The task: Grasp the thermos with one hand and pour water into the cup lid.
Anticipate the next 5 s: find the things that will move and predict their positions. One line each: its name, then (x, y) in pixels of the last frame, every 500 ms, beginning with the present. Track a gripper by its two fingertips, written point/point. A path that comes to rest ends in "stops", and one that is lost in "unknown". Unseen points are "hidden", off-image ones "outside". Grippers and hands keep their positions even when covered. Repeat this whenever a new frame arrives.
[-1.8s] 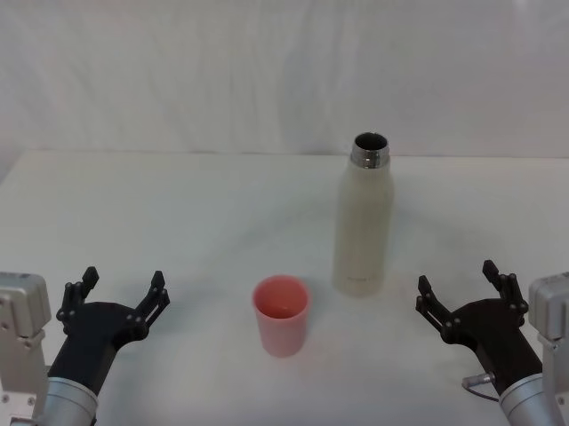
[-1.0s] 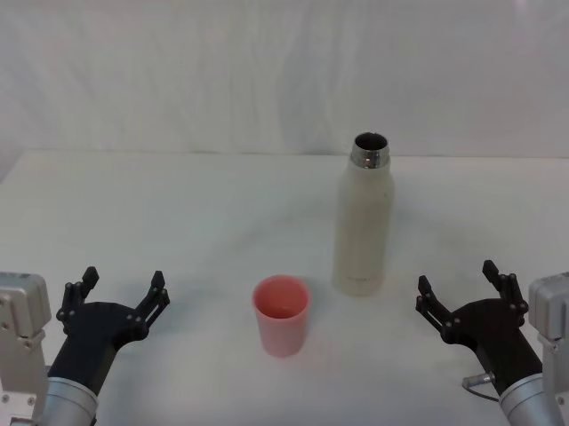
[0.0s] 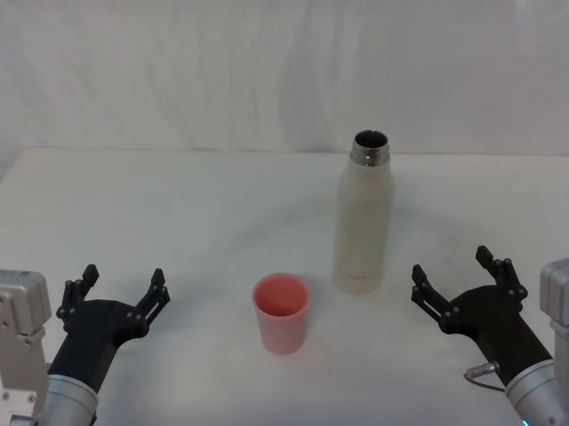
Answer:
robot's right gripper: (419, 271)/(480, 256) (402, 273)/(459, 254) (390, 262)/(442, 244) (372, 251)/(422, 232) (362, 245)/(411, 226) (353, 239)/(402, 220) (350, 236)/(399, 218) (347, 229)/(396, 211) (343, 226)/(391, 208) (342, 222)/(390, 205) (340, 218)/(388, 201)

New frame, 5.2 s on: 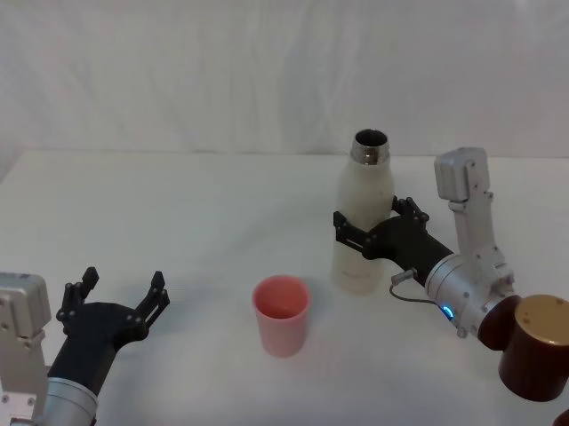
cream thermos bottle: (364, 215) (363, 215) (363, 215) (363, 215) (371, 210) (384, 210) (396, 223) (391, 235) (386, 241) (383, 246) (382, 249)
robot's right gripper: (338, 217)/(386, 201) (335, 215)/(383, 199) (335, 215)/(381, 199) (336, 215)/(381, 199) (342, 214)/(389, 198) (355, 211)/(404, 188) (363, 236)/(409, 199) (359, 250)/(399, 206) (363, 262)/(394, 213) (358, 271)/(382, 219) (356, 274)/(376, 222)

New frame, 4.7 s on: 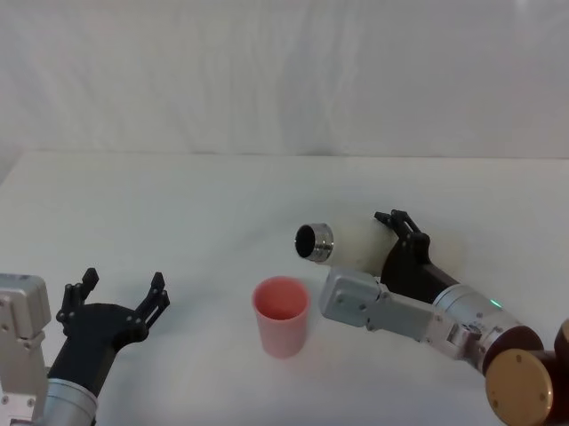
robot's right gripper: (357, 271)/(380, 220) (357, 275)/(375, 223) (357, 280)/(370, 228) (357, 282)/(368, 229) (360, 281)/(369, 228) (364, 281)/(371, 228) (362, 280)/(369, 227) (356, 280)/(360, 228) (359, 277)/(362, 225) stops

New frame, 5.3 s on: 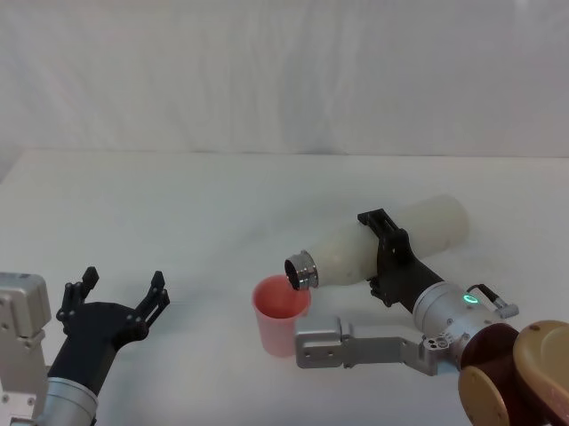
cream thermos bottle: (380, 243) (380, 241) (379, 240) (377, 240) (376, 241) (377, 239) (382, 236) (397, 218) (399, 204) (389, 196) (380, 187)
robot's right gripper: (364, 272)/(364, 221) (364, 270)/(364, 219) (363, 269)/(363, 217) (362, 270)/(361, 218) (360, 270)/(360, 219) (359, 270)/(361, 218) (362, 264)/(373, 211) (372, 246)/(403, 195) (381, 219)/(429, 181) (373, 197)/(423, 174) (350, 187)/(398, 171)

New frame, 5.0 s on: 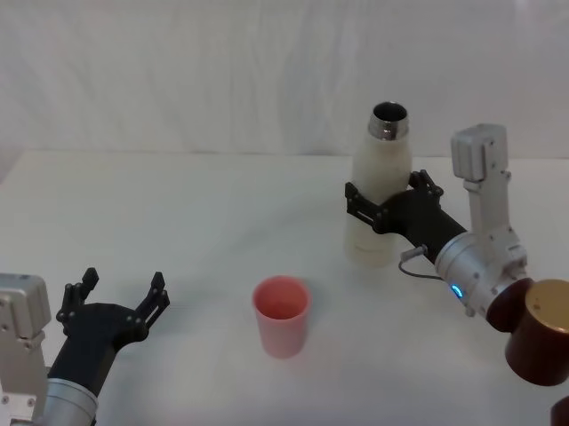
cream thermos bottle: (380, 187) (355, 191) (350, 197) (349, 202) (348, 204) (346, 206) (344, 204) (343, 205) stops
robot's right gripper: (350, 187)/(398, 171) (327, 191)/(374, 175) (324, 196)/(369, 181) (322, 201)/(367, 186) (322, 204)/(367, 188) (319, 206)/(364, 190) (317, 208)/(362, 192) (317, 209)/(363, 193) (317, 209)/(363, 193) (316, 209)/(363, 192) (321, 213)/(368, 195)

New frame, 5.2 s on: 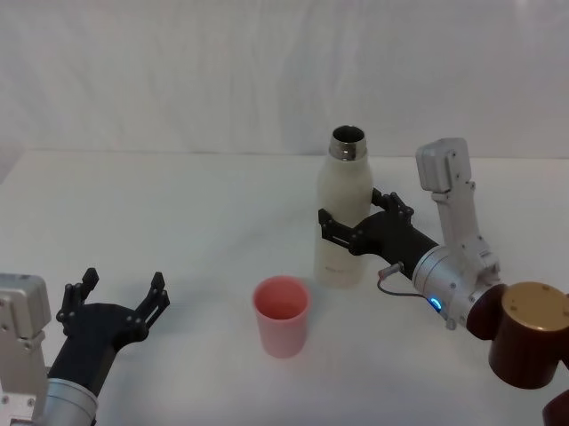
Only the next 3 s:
robot's right gripper: (323, 215)/(370, 196) (332, 220)/(380, 201) (337, 246)/(386, 223) (320, 275)/(367, 249) (311, 276)/(357, 252) stops

